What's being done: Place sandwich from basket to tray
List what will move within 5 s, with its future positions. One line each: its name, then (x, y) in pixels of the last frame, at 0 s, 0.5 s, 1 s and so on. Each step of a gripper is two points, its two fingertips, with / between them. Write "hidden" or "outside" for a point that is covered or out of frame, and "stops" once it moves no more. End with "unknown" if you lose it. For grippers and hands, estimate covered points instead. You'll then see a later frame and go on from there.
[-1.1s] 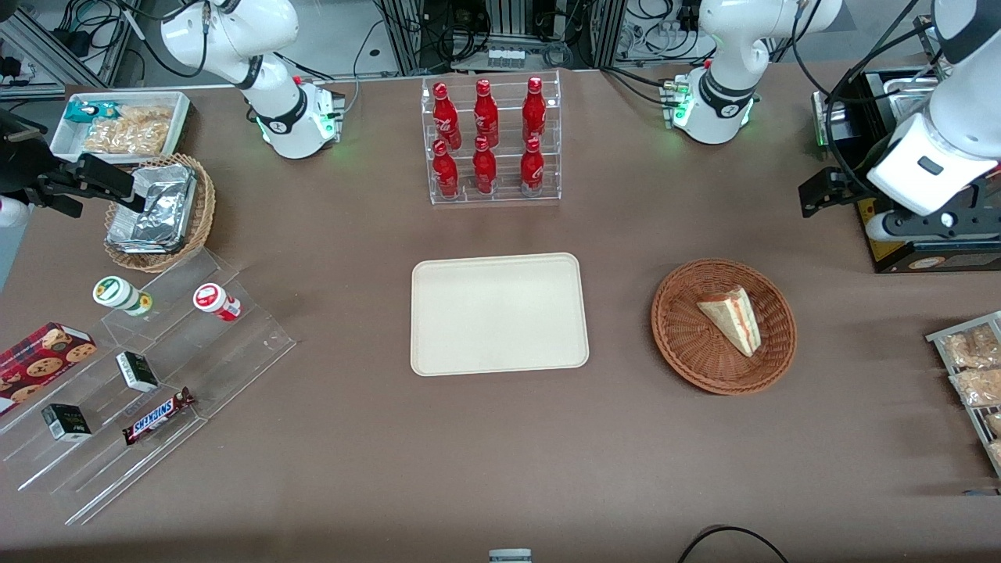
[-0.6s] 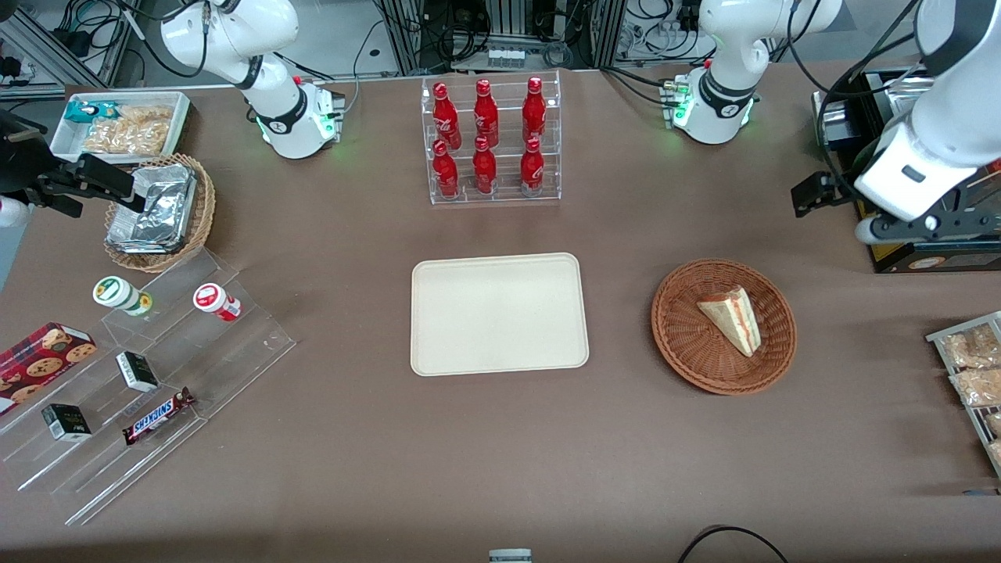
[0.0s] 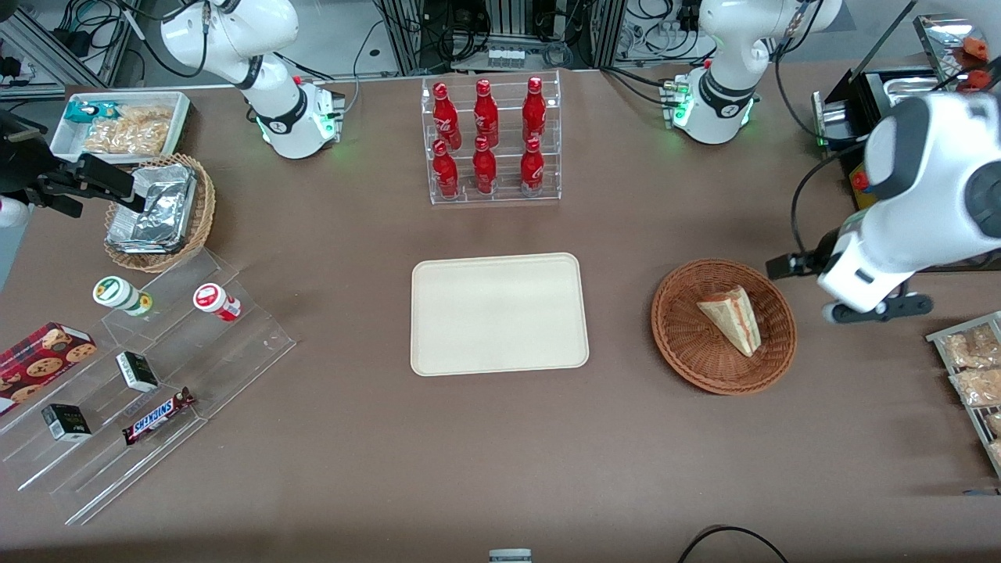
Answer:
triangular sandwich: (732, 319) (732, 319) (732, 319) (732, 319) (732, 319) (715, 320) (668, 322) (621, 325) (560, 329) (517, 325) (504, 322)
gripper: (774, 275)/(827, 267) (743, 297)/(785, 280) (727, 307)/(760, 282) (719, 312)/(748, 284) (720, 311)/(737, 293) (729, 305)/(735, 299) (712, 291)/(719, 287) (627, 297)/(634, 295) (546, 305)/(553, 303) (502, 300)/(509, 298) (500, 301)/(506, 299)

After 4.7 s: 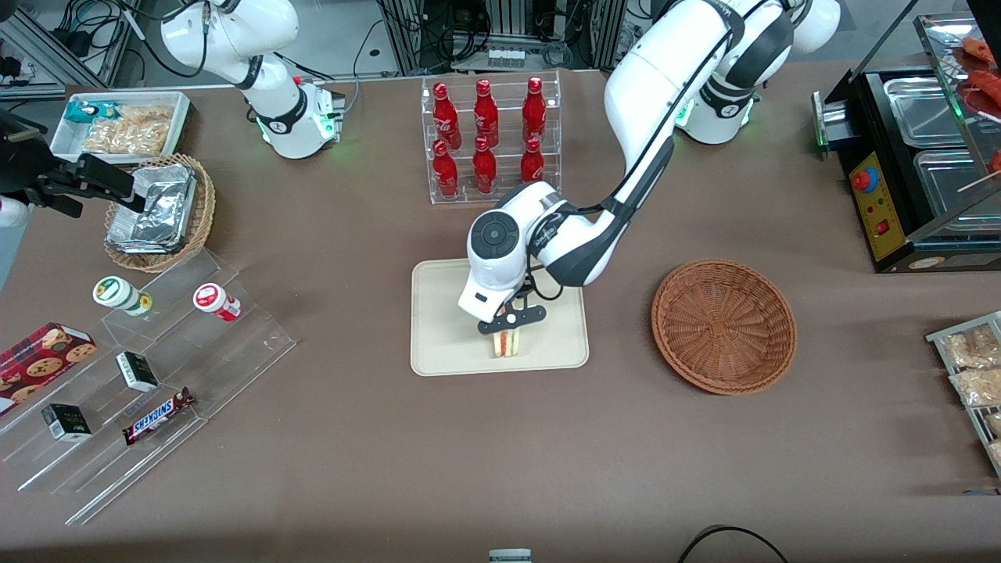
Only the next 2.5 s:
gripper: (501, 304)/(507, 302) (498, 298)/(504, 297) (484, 301)/(515, 293) (515, 292)/(561, 279) (612, 298)/(659, 278) (695, 281)/(747, 266)

